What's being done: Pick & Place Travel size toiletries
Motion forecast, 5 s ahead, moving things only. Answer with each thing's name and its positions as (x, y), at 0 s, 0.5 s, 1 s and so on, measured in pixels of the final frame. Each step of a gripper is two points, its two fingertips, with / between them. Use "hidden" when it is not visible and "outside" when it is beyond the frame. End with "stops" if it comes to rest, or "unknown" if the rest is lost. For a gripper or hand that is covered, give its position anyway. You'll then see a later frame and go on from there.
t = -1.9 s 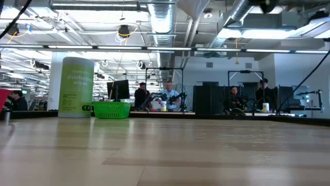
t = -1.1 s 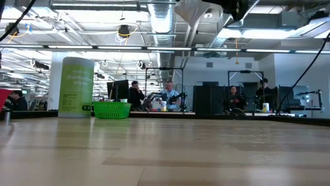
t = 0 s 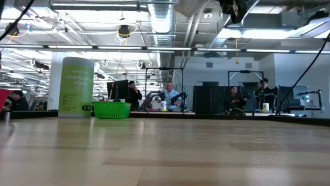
white wipe: (191, 4) (192, 1) (233, 1) (295, 11) hidden hidden hidden hidden hidden hidden hidden

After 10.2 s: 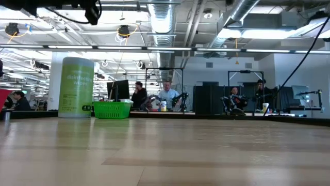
robot's left gripper: outside outside (119, 7)/(119, 7) (125, 15)/(125, 15) (126, 9)/(126, 9) (126, 8)/(126, 8) (126, 8)/(126, 8) (126, 7)/(126, 7) (125, 5)/(125, 5) outside outside
robot's right gripper: outside outside (233, 5)/(233, 5) (254, 20)/(254, 20) (262, 34)/(262, 34) (263, 45)/(263, 45) (261, 49)/(261, 49) (261, 59)/(261, 59) stops

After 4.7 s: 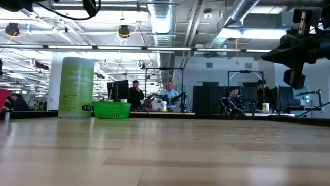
robot's left gripper: outside outside outside outside (71, 15)/(71, 15) (79, 30)/(79, 30) (81, 42)/(81, 42) (83, 57)/(83, 57) stops

